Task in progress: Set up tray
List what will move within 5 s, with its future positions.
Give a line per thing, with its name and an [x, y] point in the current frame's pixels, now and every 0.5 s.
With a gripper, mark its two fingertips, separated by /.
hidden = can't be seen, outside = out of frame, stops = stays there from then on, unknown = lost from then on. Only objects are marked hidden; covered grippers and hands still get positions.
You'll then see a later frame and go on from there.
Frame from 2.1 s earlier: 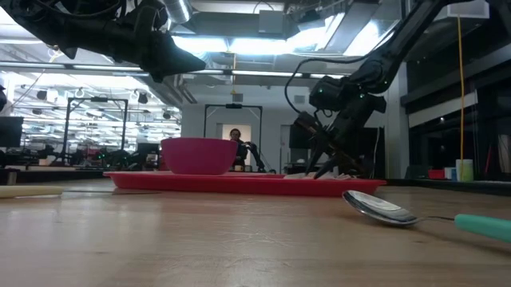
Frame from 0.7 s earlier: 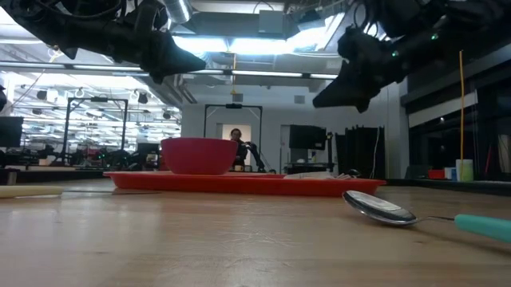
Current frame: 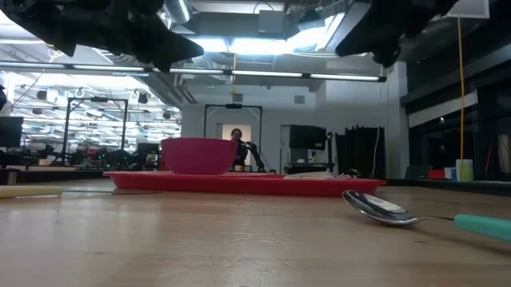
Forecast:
spoon with teal handle: [455, 220] [455, 220] [455, 220] [455, 220] [455, 220] [455, 220] [455, 220] [455, 220] [454, 220] [452, 221] [443, 212]
robot's right gripper: [337, 54]/[337, 54] [394, 55]/[394, 55] outside outside [477, 29]/[478, 49] [470, 38]/[481, 70] outside outside outside outside outside

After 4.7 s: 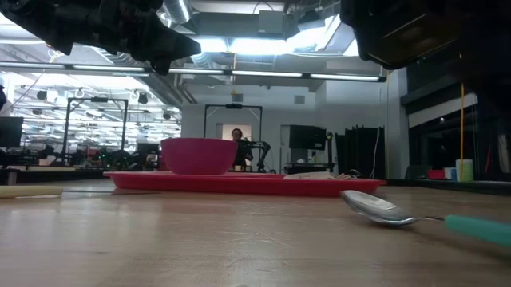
spoon with teal handle: [451, 222] [438, 206] [416, 115] [392, 62] [391, 107] [355, 132] [324, 130] [297, 112] [284, 105] [283, 108] [291, 116]
robot's left gripper: [200, 49]/[200, 48] [200, 48]/[200, 48] [200, 48]/[200, 48] [200, 50]/[200, 49] [196, 61]/[196, 61] [196, 61]/[196, 61] [196, 63]/[196, 63] [194, 69]/[193, 68] [195, 69]/[194, 69] [197, 81]/[197, 80] [197, 89]/[197, 89]
robot's right gripper: outside outside [448, 136]/[448, 135] [385, 67]/[388, 69] [373, 112]/[377, 117] [338, 129]/[341, 133] [314, 129]/[316, 132] [287, 106]/[290, 110] [275, 100]/[278, 103] [278, 107]/[281, 110] [287, 117]/[291, 120]

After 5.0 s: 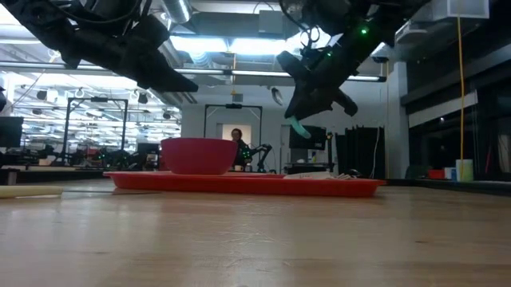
spoon with teal handle: [291, 116] [288, 127] [289, 144] [290, 162] [293, 166] [294, 167] [297, 155] [295, 151] [293, 150] [291, 150] [291, 161]
robot's left gripper: [197, 89]/[197, 89] [197, 89]/[197, 89] [197, 88]/[197, 88] [197, 87]/[197, 87] [197, 87]/[197, 87] [197, 87]/[197, 87] [197, 87]/[197, 87] [197, 87]/[197, 87] [202, 74]/[202, 73] stops
robot's right gripper: [287, 117]/[291, 120] [284, 126]/[288, 129] [283, 160]/[288, 163] [284, 165]/[289, 168] [292, 169]/[297, 172] [290, 169]/[295, 172] [291, 153]/[296, 155] [290, 153]/[296, 155] [283, 139]/[289, 141] [286, 155]/[292, 157] [287, 161]/[293, 162]

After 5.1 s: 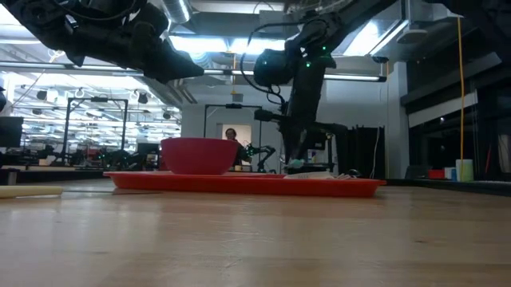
spoon with teal handle: [291, 163] [291, 167] [294, 173] stops
robot's right gripper: [288, 164]/[294, 165] [288, 170]/[294, 171] [291, 180]/[297, 181] [288, 183]/[294, 185] [283, 182]/[297, 186] [279, 166]/[292, 170] [286, 132]/[297, 134] [283, 116]/[290, 116] [289, 99]/[295, 102] [303, 107]/[304, 108] [301, 89]/[301, 92]

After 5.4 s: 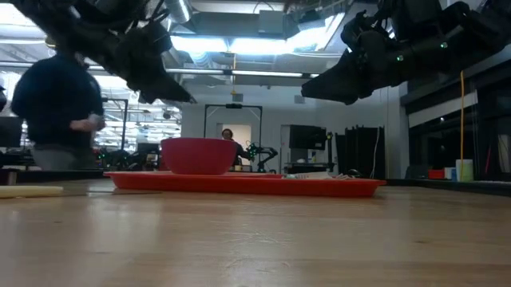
robot's left gripper: [190, 98]/[190, 98] [149, 81]/[149, 81] [89, 82]/[88, 82] [61, 111]/[61, 111] [51, 116]/[50, 115] [44, 116]/[41, 113] [36, 123]/[31, 122] [19, 164]/[6, 169] [34, 185]/[20, 192] [42, 180]/[31, 185] [50, 187]/[40, 192]

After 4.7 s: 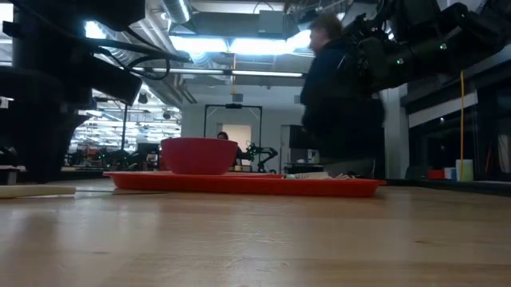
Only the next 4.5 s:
knife with yellow handle: [55, 191] [55, 192] [61, 166] [68, 140] [129, 94] [204, 61] [249, 55] [275, 55] [282, 52] [285, 50]
robot's left gripper: [53, 175]/[43, 180] [44, 199]/[35, 204] [38, 202]/[35, 203] [55, 162]/[53, 162] [135, 90]/[134, 89] [209, 57]/[209, 56] [250, 48]/[251, 48] [279, 59]/[280, 58] [283, 43]/[284, 42] [283, 43]/[285, 42]
robot's right gripper: [302, 93]/[302, 97] [302, 94]/[302, 97] [302, 94]/[302, 98] [302, 94]/[302, 98] [301, 88]/[300, 92] [302, 78]/[301, 85] [291, 51]/[292, 56] [284, 51]/[288, 53] [282, 59]/[287, 61] [283, 56]/[288, 58]

